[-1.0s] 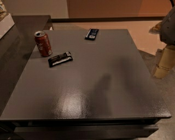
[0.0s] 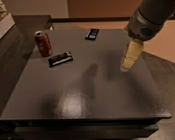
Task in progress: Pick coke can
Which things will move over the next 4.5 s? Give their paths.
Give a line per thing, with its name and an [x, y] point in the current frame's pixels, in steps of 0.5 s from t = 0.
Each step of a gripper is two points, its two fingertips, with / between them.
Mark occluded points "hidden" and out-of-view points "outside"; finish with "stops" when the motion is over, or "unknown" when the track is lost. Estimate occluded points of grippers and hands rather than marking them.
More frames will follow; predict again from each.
red coke can: [43, 44] [43, 44] [43, 44] [43, 44] [43, 44] [43, 44] [42, 44] [42, 43] [46, 36] [52, 27]
robot gripper: [124, 70]/[124, 30] [99, 64]/[104, 29] [74, 59]/[83, 29] [53, 54]/[66, 29] [42, 53]/[56, 29] [31, 52]/[45, 29] [30, 46]/[39, 35] [32, 42]/[38, 34] [36, 34]/[42, 27] [42, 25]/[48, 17]

